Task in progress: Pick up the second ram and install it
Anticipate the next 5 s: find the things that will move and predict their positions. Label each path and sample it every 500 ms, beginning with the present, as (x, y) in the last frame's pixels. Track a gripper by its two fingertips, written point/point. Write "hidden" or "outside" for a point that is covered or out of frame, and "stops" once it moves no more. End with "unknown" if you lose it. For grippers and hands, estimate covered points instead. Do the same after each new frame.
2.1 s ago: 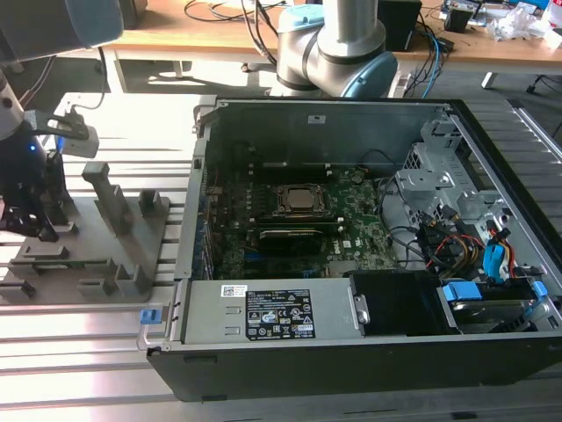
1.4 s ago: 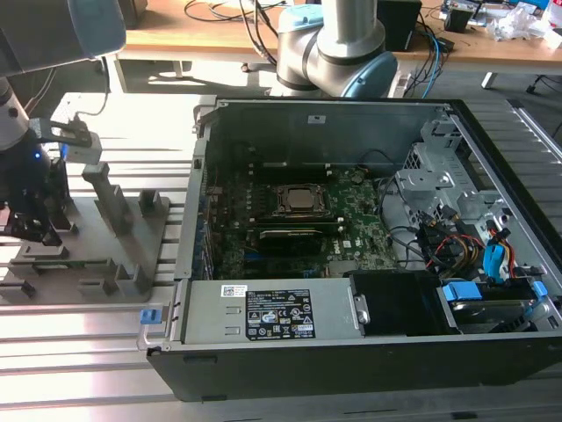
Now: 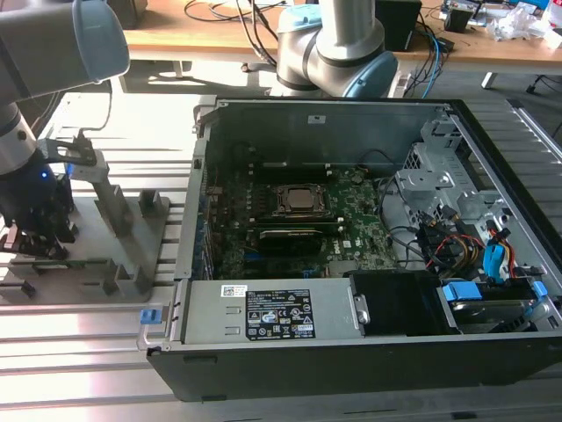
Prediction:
gripper: (60, 262)/(53, 278) (60, 264)/(52, 280) (58, 269)/(50, 285) (55, 277)/(48, 293) (57, 277)/(49, 294) (58, 275)/(51, 291) (58, 276)/(52, 293) (59, 277)/(53, 294) stops

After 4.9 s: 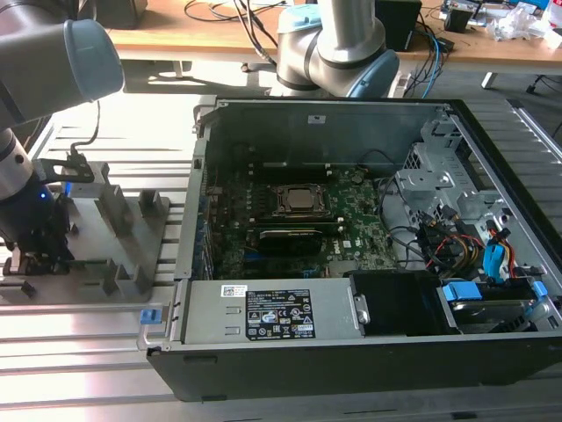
green RAM stick: (60, 265) (59, 266) (59, 266) (59, 266) (58, 265) (55, 264) (52, 260) (48, 256) (45, 251) (40, 245) (35, 239)
gripper: (61, 279)/(55, 295) (58, 286)/(58, 289) (58, 287)/(58, 289) (58, 287)/(58, 289) (58, 287)/(58, 289) (56, 284)/(55, 286) (51, 279)/(50, 281) (49, 277)/(48, 279) (44, 272)/(44, 274) (39, 266)/(38, 268) (34, 261)/(33, 263)

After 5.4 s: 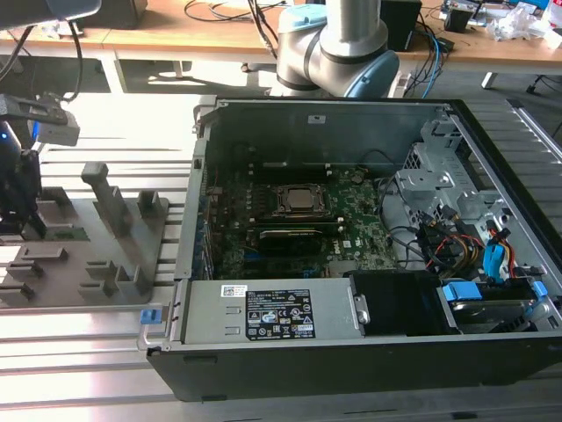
green RAM stick: (31, 234) (25, 226) (19, 218) (11, 209) (4, 198) (0, 187) (0, 179) (0, 173) (0, 165) hidden hidden
gripper: (31, 257)/(30, 259) (24, 249)/(23, 251) (17, 241)/(16, 243) (10, 233)/(9, 235) (2, 223)/(1, 226) outside outside outside outside outside outside

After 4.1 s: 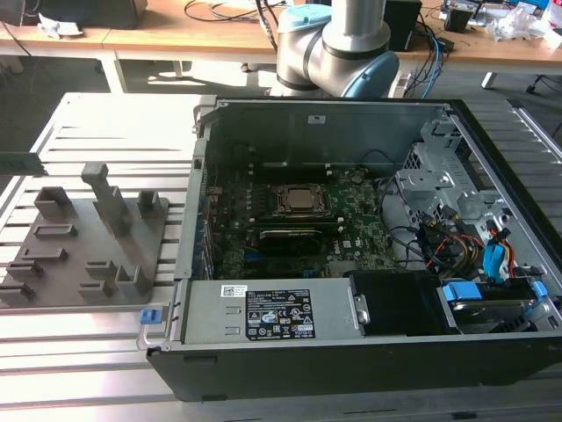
green RAM stick: (0, 164) hidden hidden hidden hidden hidden (7, 59) (23, 75) (57, 93) (88, 110) (115, 122)
gripper: outside outside outside outside outside outside outside (28, 106)/(27, 108) (66, 121)/(65, 124) (87, 134)/(86, 136) (114, 149)/(113, 151)

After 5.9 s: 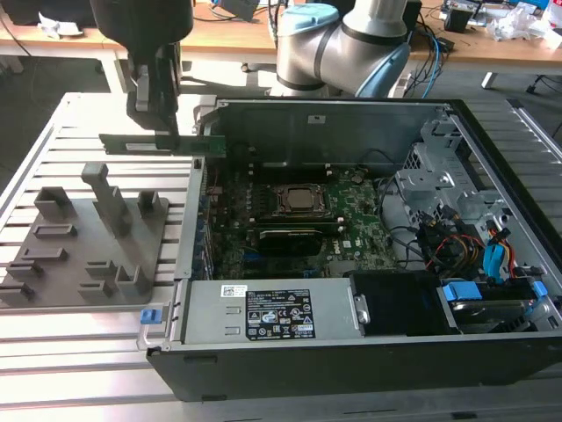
green RAM stick: (162, 145) (193, 152) (214, 156) (237, 157) (264, 156) (281, 159) (295, 163) (301, 166) stops
gripper: (165, 166)/(165, 168) (196, 173)/(196, 175) (208, 176)/(208, 178) (232, 176)/(232, 178) (263, 172)/(263, 174) (287, 172)/(288, 174) (296, 177)/(296, 179) (301, 182)/(301, 184) stops

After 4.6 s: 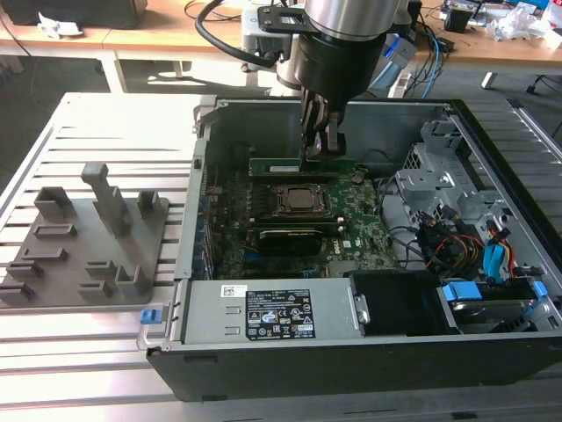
green RAM stick: (303, 167) (303, 167) (310, 168) (321, 169) (325, 164) (332, 166) (339, 171) (341, 177) (342, 182) (340, 186) (330, 189)
gripper: (302, 182)/(303, 184) (302, 182)/(303, 184) (312, 183)/(312, 185) (323, 183)/(323, 185) (326, 180)/(327, 182) (327, 177)/(328, 179) (340, 184)/(341, 186) (343, 189)/(343, 191) (342, 195)/(342, 196) (341, 199)/(341, 201) (324, 203)/(324, 205)

